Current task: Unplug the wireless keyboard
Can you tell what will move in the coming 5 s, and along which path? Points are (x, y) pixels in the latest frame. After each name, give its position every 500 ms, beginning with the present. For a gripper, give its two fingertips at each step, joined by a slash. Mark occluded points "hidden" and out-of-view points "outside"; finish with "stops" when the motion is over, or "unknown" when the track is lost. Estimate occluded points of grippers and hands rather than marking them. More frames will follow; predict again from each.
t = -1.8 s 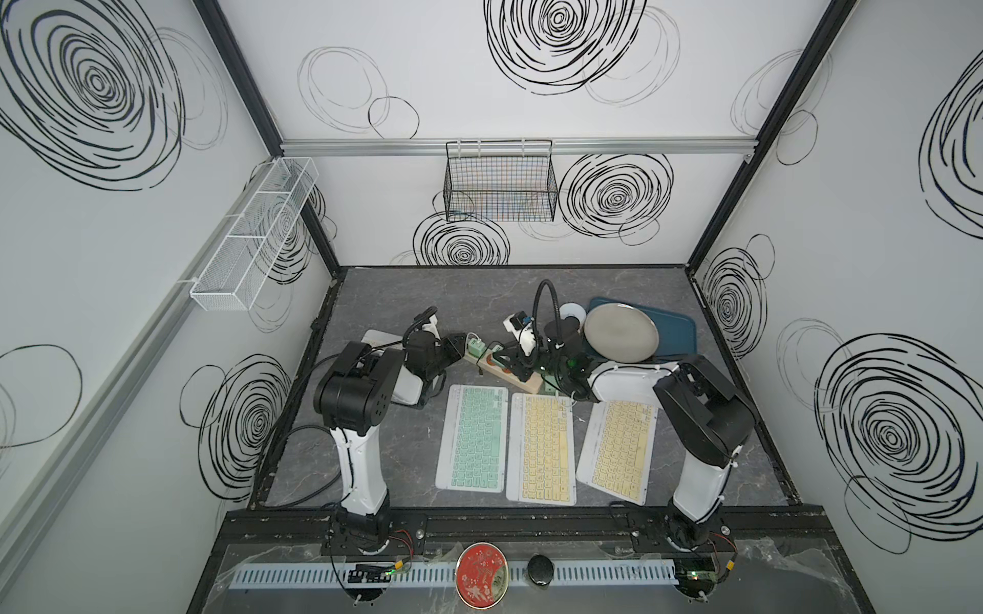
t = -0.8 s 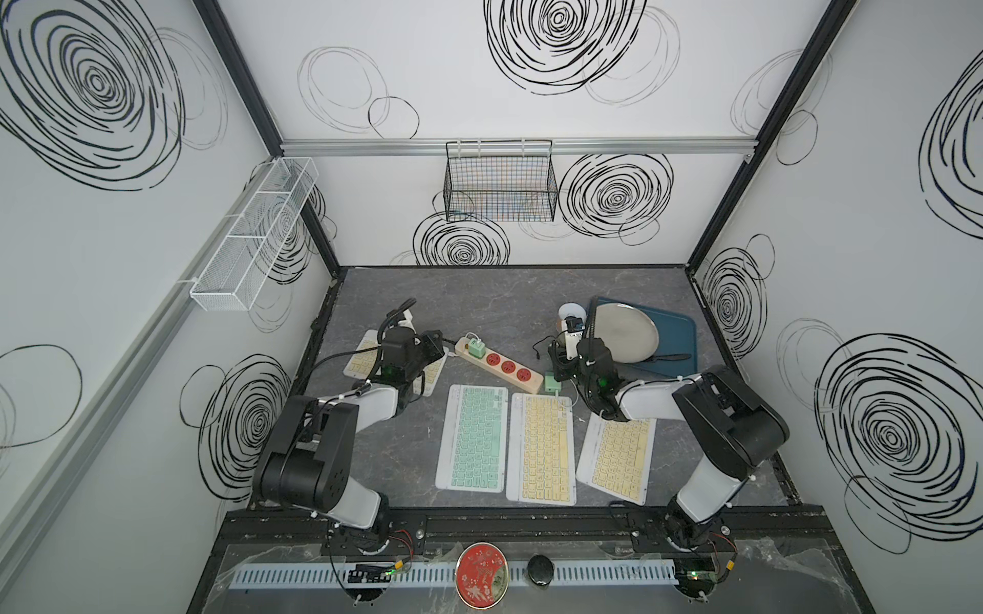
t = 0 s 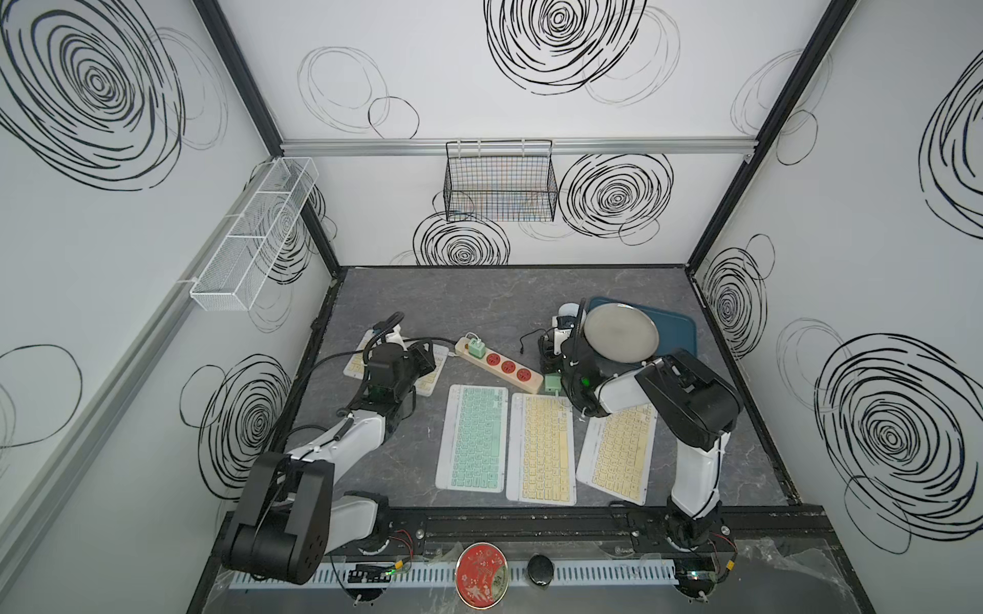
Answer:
robot's left gripper: (422, 345)/(430, 341) (420, 347)/(428, 343) (419, 351)/(427, 346) (418, 351)/(426, 346) (410, 357)/(419, 352) (372, 384)/(388, 367) (354, 398)/(369, 375) (358, 406)/(374, 379) (350, 393)/(364, 365) (367, 358)/(394, 339) (377, 400)/(398, 374)
robot's right gripper: (539, 342)/(548, 341) (534, 348)/(545, 346) (530, 355)/(552, 350) (528, 350)/(552, 342) (494, 364)/(510, 353) (449, 382)/(465, 371) (450, 374)/(468, 369) (445, 358)/(466, 353) (437, 355)/(456, 350) (455, 361)/(456, 361) (459, 362)/(460, 362)

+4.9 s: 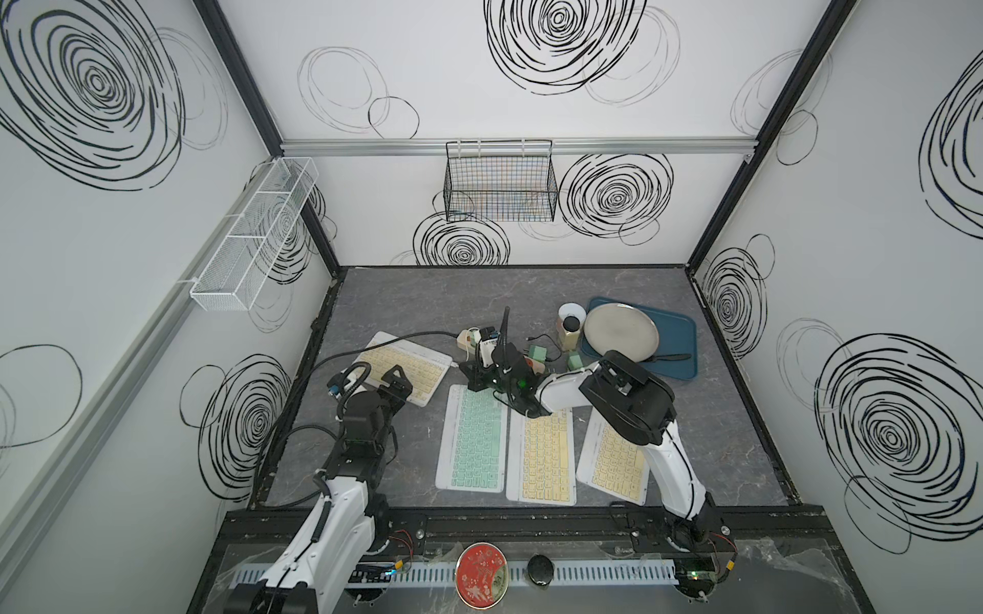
yellow wireless keyboard: (399, 368) (397, 368) (396, 368) (393, 357) (393, 358) (388, 356) (382, 362) (375, 369) stops
robot's left gripper: (377, 392)/(398, 367) (390, 405)/(404, 378) (403, 397)/(411, 373) (400, 374)/(400, 371) (404, 378)/(404, 377) (402, 362)/(401, 361) (388, 365)/(387, 364) (391, 386)/(391, 384) stops
robot's right gripper: (461, 365)/(461, 365) (457, 361)/(457, 360) (456, 361)/(456, 361) (454, 361)/(454, 360) (447, 358)/(458, 356) (446, 364)/(462, 362) (440, 342)/(450, 342) (442, 345)/(451, 348) (441, 343)/(448, 348) (433, 361)/(439, 365) (431, 351)/(436, 355)

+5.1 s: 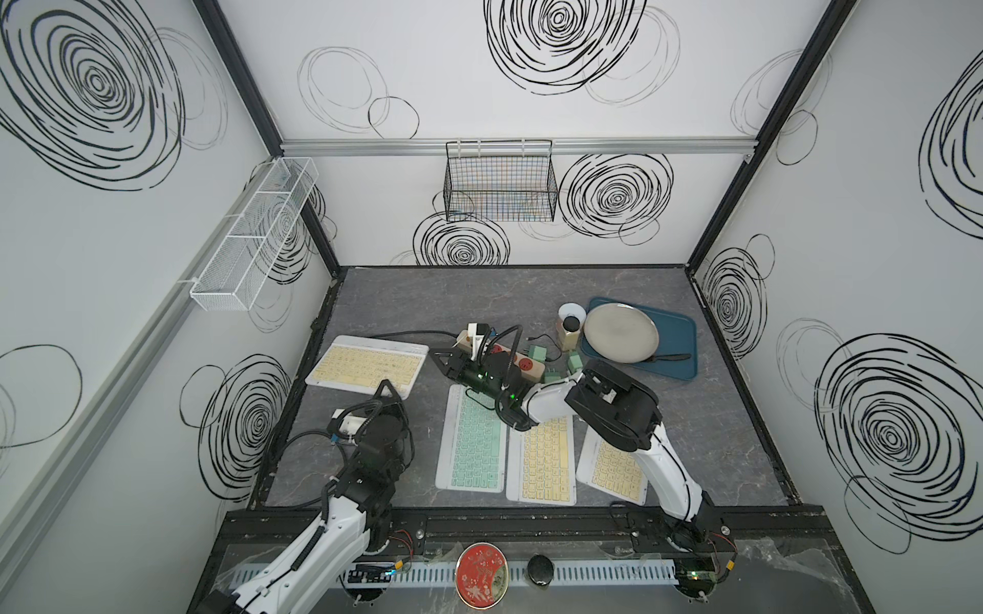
yellow wireless keyboard: (367, 368) (366, 368) (363, 367) (364, 368) (361, 367) (358, 366) (348, 371) (335, 379) (332, 382) (345, 384) (361, 387)
robot's left gripper: (386, 383)/(386, 381) (385, 383)/(384, 381) (382, 383)/(381, 381) (376, 387)/(375, 386) (365, 389)/(365, 387) (366, 391)/(365, 389) (351, 396)/(351, 394) (344, 400)/(344, 399) (340, 401)/(340, 399) (357, 404)/(357, 403) (369, 410)/(369, 385)
robot's right gripper: (431, 349)/(436, 353) (432, 345)/(433, 346) (433, 346)/(433, 347) (435, 355)/(435, 355) (426, 359)/(426, 359) (432, 368)/(432, 369) (412, 367)/(412, 367) (415, 377)/(415, 377) (433, 362)/(433, 362) (445, 356)/(454, 362) (443, 360)/(459, 362)

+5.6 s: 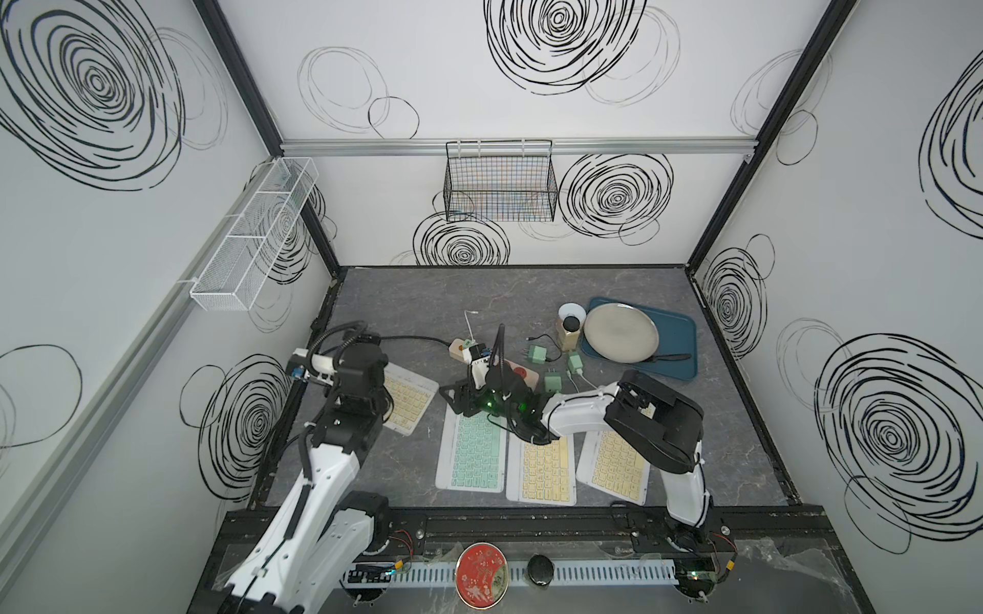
yellow wireless keyboard: (381, 390) (382, 392) (381, 391) (382, 392) (379, 394) (384, 393) (381, 395) (380, 396) (384, 395) (388, 402) (399, 410)
robot's left gripper: (336, 365)/(351, 326) (367, 340)/(395, 315) (372, 346)/(396, 321) (371, 354)/(392, 327) (368, 362)/(389, 334) (371, 387)/(395, 358) (367, 383)/(393, 355) (371, 356)/(372, 354) (367, 366)/(368, 365) (372, 377)/(372, 376) (379, 387)/(380, 387)
robot's right gripper: (440, 391)/(456, 385) (403, 444)/(417, 425) (416, 440)/(430, 421) (400, 443)/(419, 417) (425, 413)/(445, 392) (434, 396)/(455, 378) (434, 399)/(456, 382) (427, 427)/(448, 405) (431, 428)/(453, 406) (422, 428)/(443, 409) (429, 406)/(451, 391)

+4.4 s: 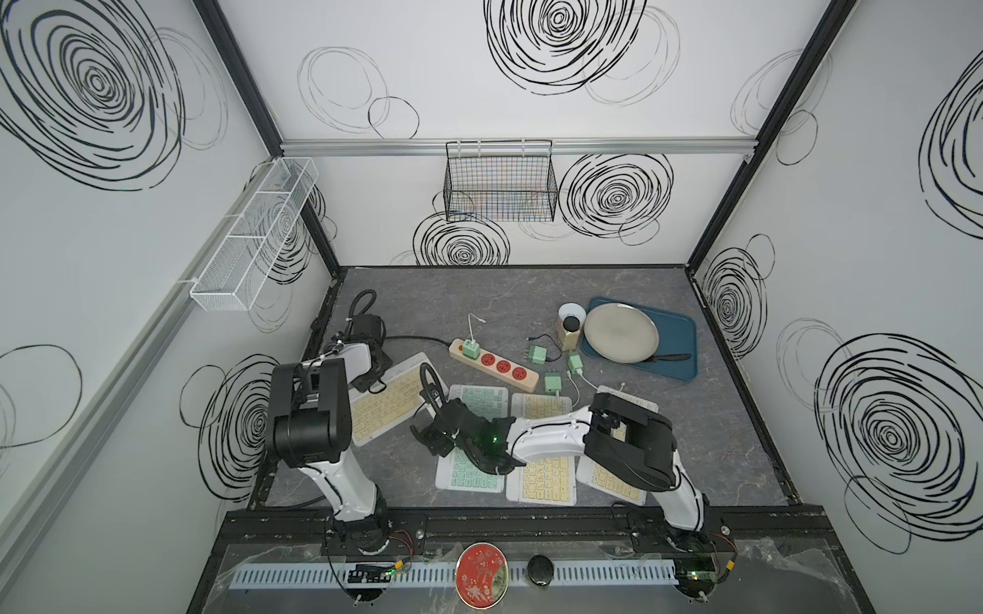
yellow wireless keyboard: (387, 401) (397, 409) (409, 413) (419, 416) stops
robot's left gripper: (371, 376)/(371, 375) (377, 385)/(378, 384) (394, 396)/(395, 396) (377, 372)/(380, 370) (430, 324)/(435, 322) (444, 335)/(447, 334) (450, 327)/(451, 327) (460, 333)/(461, 333) (464, 337)/(464, 337) stops
robot's right gripper: (420, 427)/(442, 407) (428, 409)/(450, 394) (431, 393)/(453, 380) (438, 384)/(461, 367) (487, 355)/(509, 339) (479, 356)/(499, 341) (479, 356)/(496, 340) (470, 353)/(486, 338) (467, 354)/(480, 342) (467, 349)/(473, 344) (464, 349)/(470, 343)

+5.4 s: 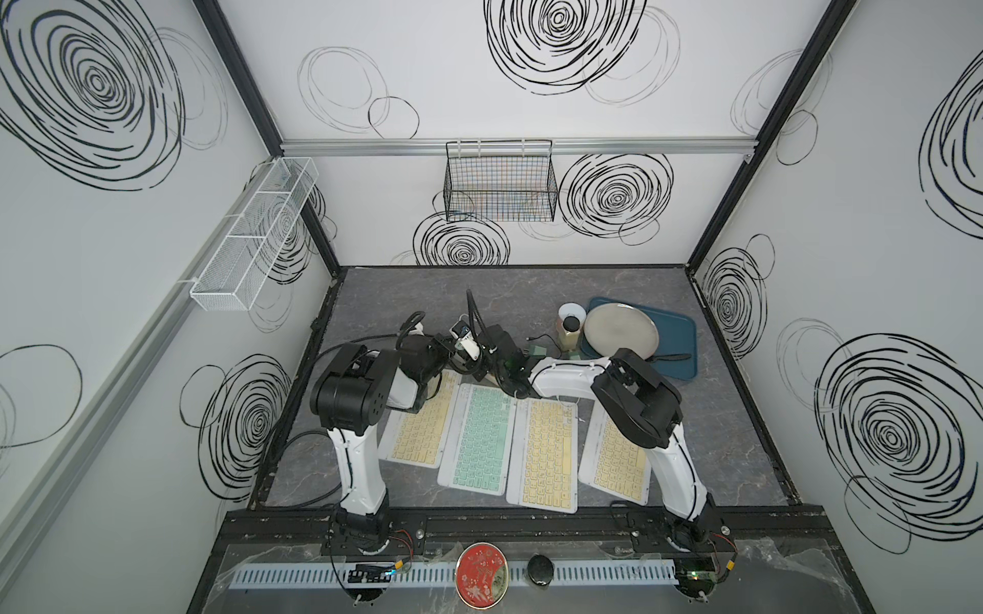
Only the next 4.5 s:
robot's left gripper: (454, 339)/(455, 338) (455, 337)/(456, 337) (454, 341)/(454, 341) (436, 347)/(448, 339) (440, 348)/(464, 345) (447, 339)/(471, 339) (457, 342)/(480, 343) stops
robot's right gripper: (462, 350)/(468, 343) (473, 339)/(479, 335) (467, 341)/(473, 335) (472, 355)/(487, 341) (488, 362)/(502, 346) (497, 377)/(509, 361) stops

